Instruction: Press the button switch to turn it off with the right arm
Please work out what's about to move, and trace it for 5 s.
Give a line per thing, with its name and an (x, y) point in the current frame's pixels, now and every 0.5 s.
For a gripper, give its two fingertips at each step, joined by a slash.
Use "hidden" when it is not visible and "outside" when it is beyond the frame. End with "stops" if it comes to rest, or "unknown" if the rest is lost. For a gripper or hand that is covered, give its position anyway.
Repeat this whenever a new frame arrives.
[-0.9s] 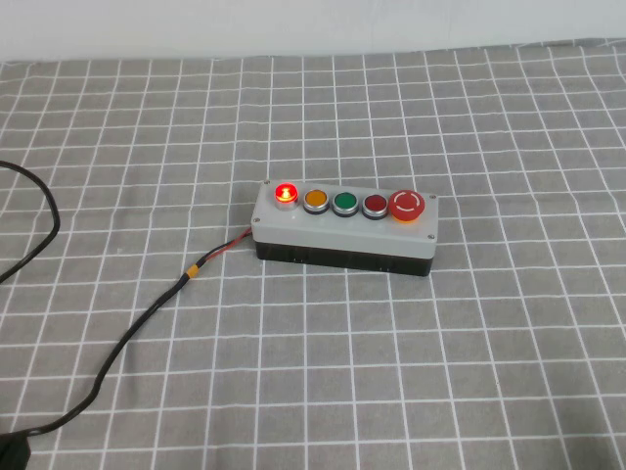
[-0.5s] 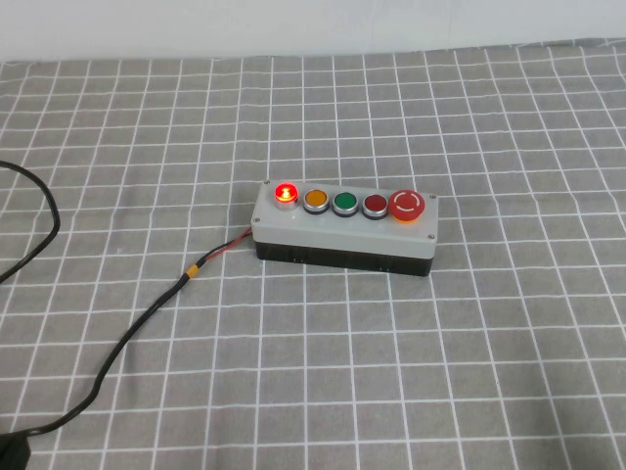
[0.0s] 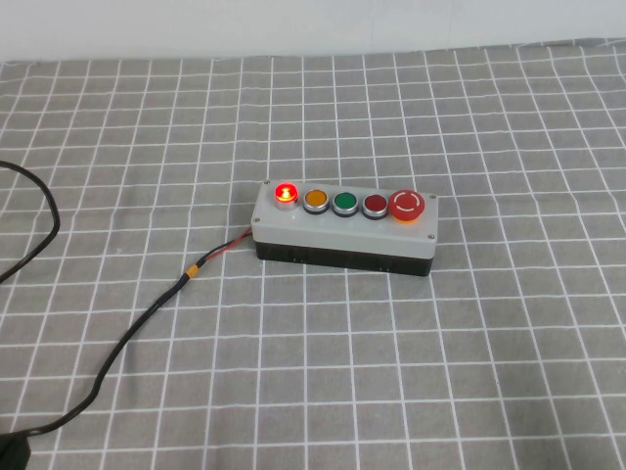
robot's right gripper: outside outside outside outside (401, 111)/(402, 111) (298, 161)/(298, 161) (289, 179)/(289, 179) (285, 169)/(285, 169) (283, 180)/(283, 180) (278, 186)/(278, 186) (285, 105)/(285, 105)

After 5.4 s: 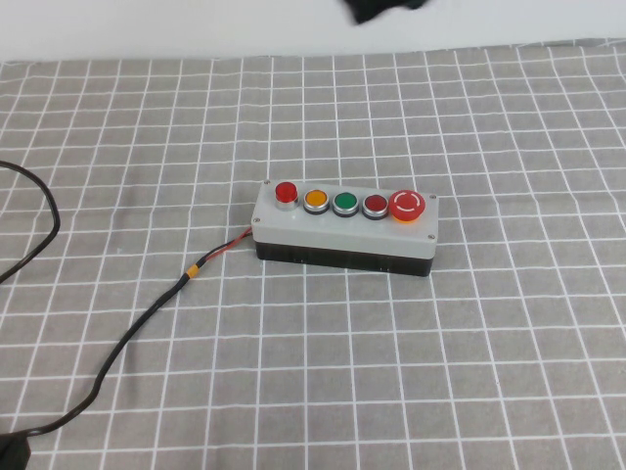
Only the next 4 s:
robot's right gripper: outside (579, 184)/(579, 184) (622, 287)/(623, 287) outside outside outside stops

